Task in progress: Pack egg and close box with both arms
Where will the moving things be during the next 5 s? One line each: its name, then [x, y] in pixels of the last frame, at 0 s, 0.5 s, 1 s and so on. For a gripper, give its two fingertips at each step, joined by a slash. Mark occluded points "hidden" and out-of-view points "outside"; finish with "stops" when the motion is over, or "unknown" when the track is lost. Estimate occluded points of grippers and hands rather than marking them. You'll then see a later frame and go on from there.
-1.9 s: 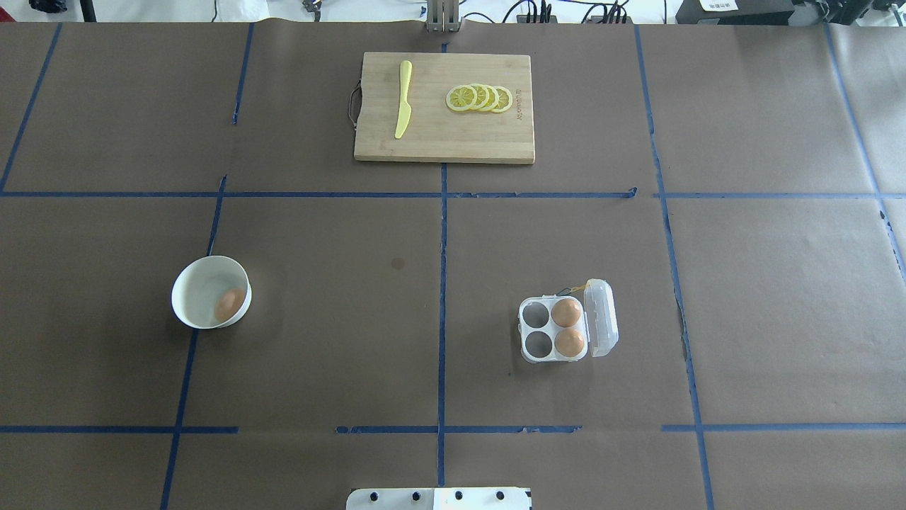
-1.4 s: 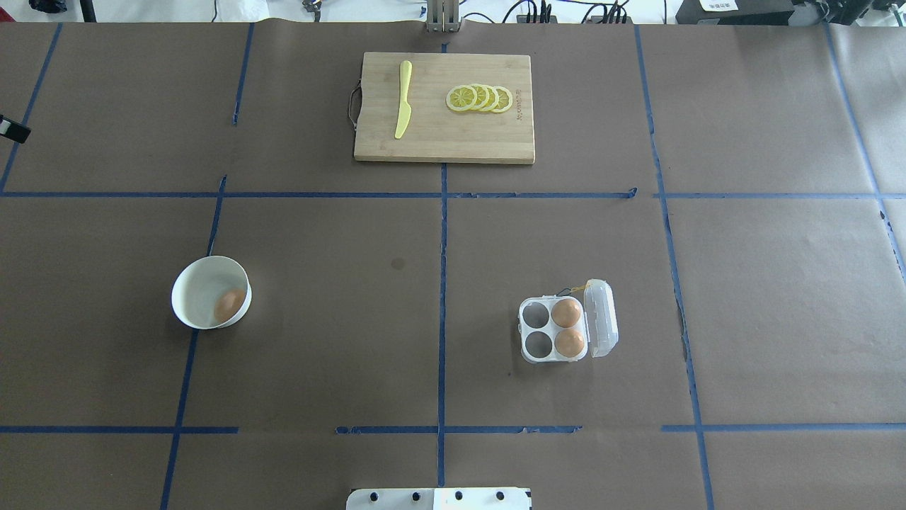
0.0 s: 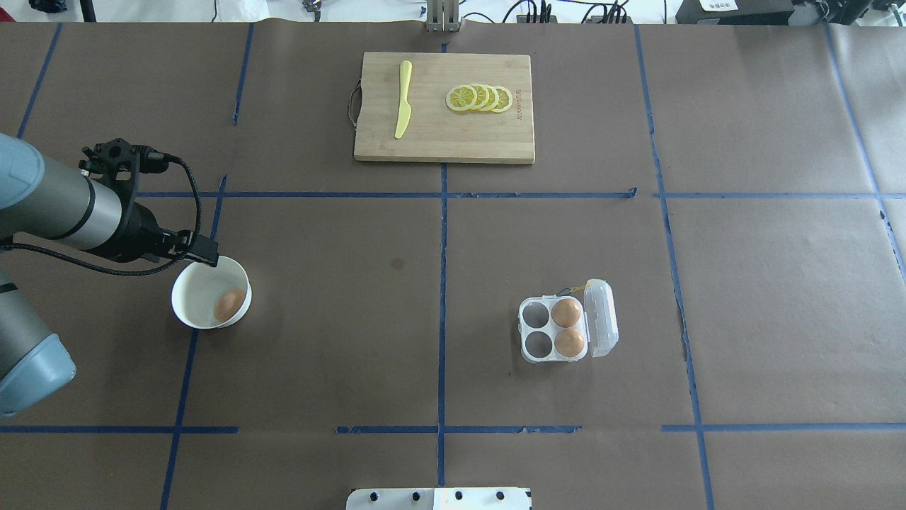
robot's left gripper: [162, 255]/[215, 260] [182, 274]/[230, 280] [189, 282]/[233, 288] [193, 289]/[236, 295] [198, 293]/[241, 300] [198, 294]/[240, 301] [198, 297]/[241, 304] [198, 304]/[241, 311] [201, 306]/[241, 313] stops

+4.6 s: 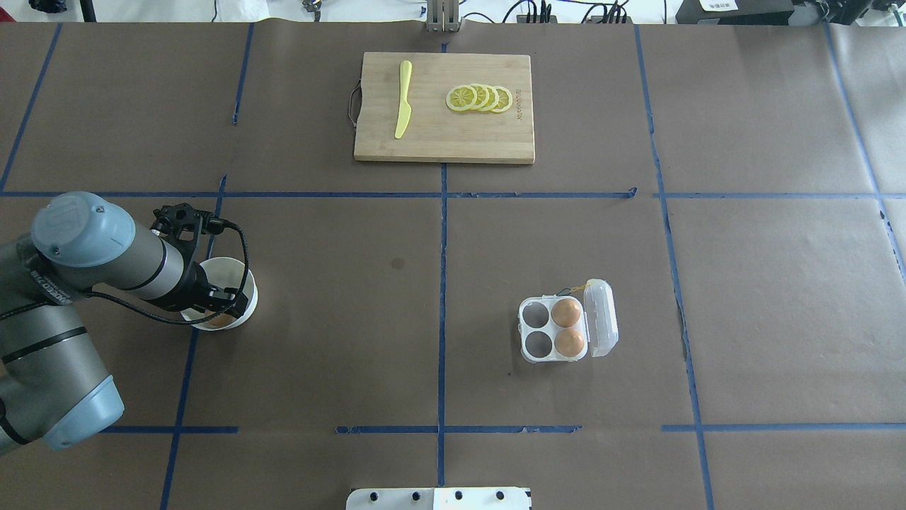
brown egg: [221, 315] [221, 315] [220, 313] [216, 300] [211, 288] [310, 262] [443, 262] [528, 287] [548, 301] [546, 321] [538, 343]
robot's left gripper: [207, 306]/[241, 312] [208, 307]/[240, 312] [213, 306]/[239, 311] [210, 301]/[235, 306] [192, 287]/[218, 291] [298, 240]/[325, 243] [440, 255]/[464, 264] [523, 289]/[547, 302] [542, 304]/[565, 316] [538, 304]/[567, 319] [521, 278]/[568, 302]

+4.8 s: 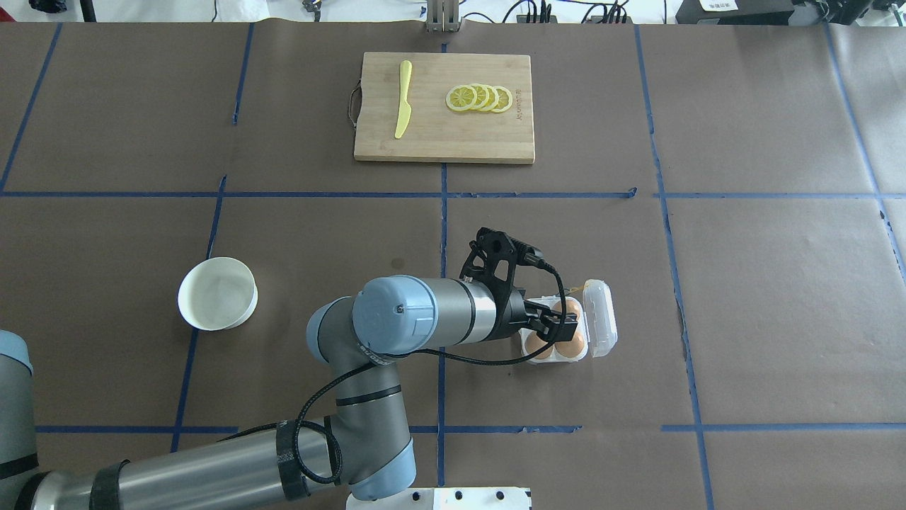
robot's left gripper: [530, 296]/[571, 318] [505, 255]/[553, 276] [415, 214]/[462, 231] [314, 165]/[367, 177] [244, 101]/[301, 111] [180, 51]/[240, 71] [159, 48]/[218, 73] [147, 59]/[205, 85] [77, 67]/[133, 95] outside/[9, 85] outside
robot's right gripper: outside outside [882, 183]/outside [747, 223]/[788, 232] [694, 286]/[701, 287] [641, 325]/[641, 325] [555, 318]/[555, 318] [479, 300]/[479, 300] [468, 252]/[508, 256] [567, 196]/[622, 190] [776, 174]/[828, 154]

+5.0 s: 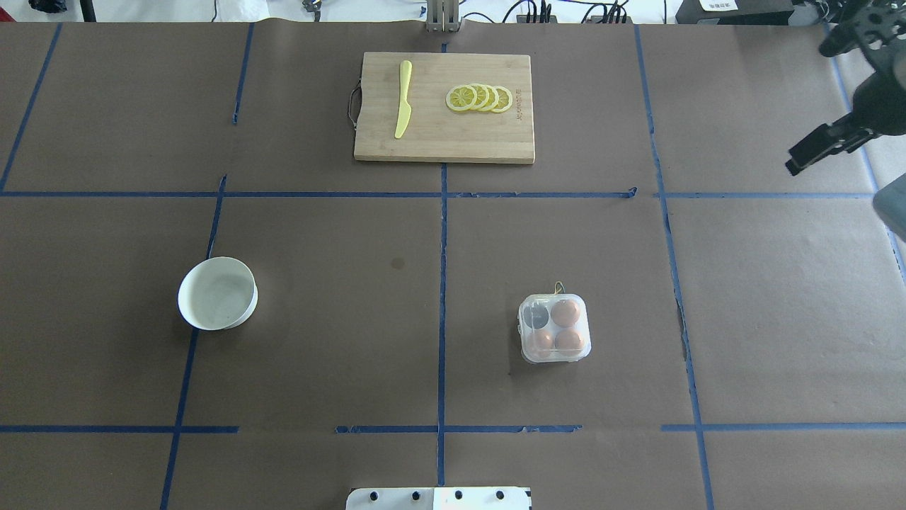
robot's right gripper: [787, 175]/[838, 155] outside outside outside outside outside outside outside outside outside outside

